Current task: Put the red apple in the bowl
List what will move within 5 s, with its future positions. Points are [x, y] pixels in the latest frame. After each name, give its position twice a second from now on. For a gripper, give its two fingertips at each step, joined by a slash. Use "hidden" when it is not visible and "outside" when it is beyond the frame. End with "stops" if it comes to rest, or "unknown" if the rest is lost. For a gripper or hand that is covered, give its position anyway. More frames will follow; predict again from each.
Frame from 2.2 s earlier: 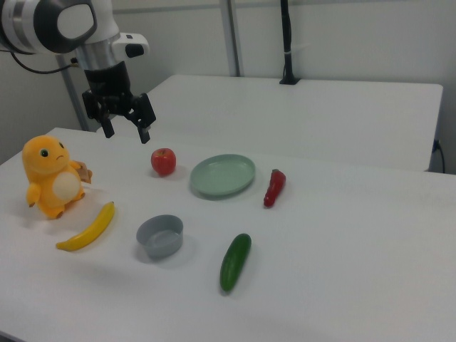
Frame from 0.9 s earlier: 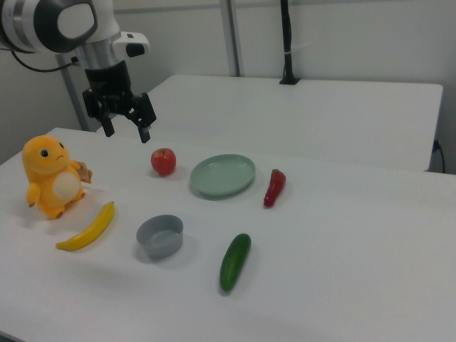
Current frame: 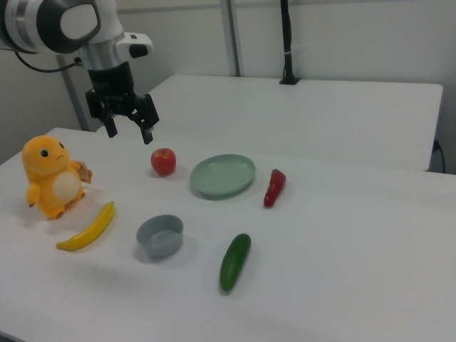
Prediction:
red apple: [163, 162] [163, 162] [163, 162] [163, 162] [163, 162] [163, 162] [163, 162] [164, 162] [166, 160] [169, 157] [172, 154]
gripper: [149, 141]/[117, 136] [151, 145]/[119, 140] [164, 130]/[135, 124] [170, 119]/[144, 111] [169, 127]/[144, 119] [169, 142]/[145, 138] [171, 153]/[148, 150] [173, 158]/[151, 156] [173, 160]/[155, 159] [168, 161]/[163, 161] [170, 153]/[159, 153]

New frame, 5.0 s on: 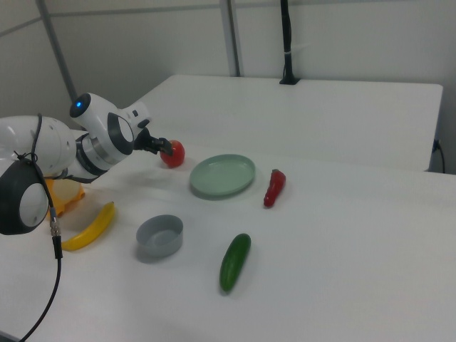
red apple: [172, 154] [172, 154] [172, 154] [173, 153] [172, 149] [167, 134] [160, 138] [150, 161] [141, 183] [153, 204] [165, 218]
gripper: [171, 153]/[158, 152] [174, 146]/[152, 144] [183, 153]/[161, 150] [184, 155]/[163, 153] [183, 153]/[164, 153] [180, 145]/[161, 145] [174, 121]/[156, 120] [158, 128]/[140, 125] [147, 170]/[123, 168] [170, 208]/[144, 206] [180, 220]/[154, 217]

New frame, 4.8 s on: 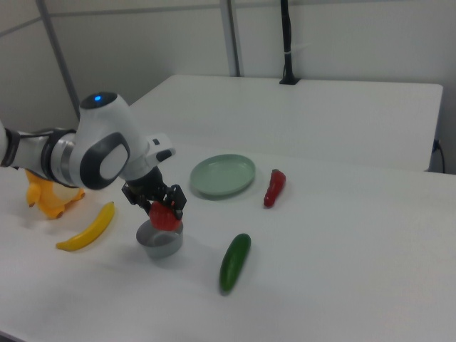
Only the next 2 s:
red apple: [165, 215] [164, 221] [162, 228] [160, 233] [160, 233]
gripper: [180, 215]/[154, 213] [178, 223]/[153, 220] [179, 221]/[150, 216] [169, 201]/[140, 195] [140, 145]/[107, 139]

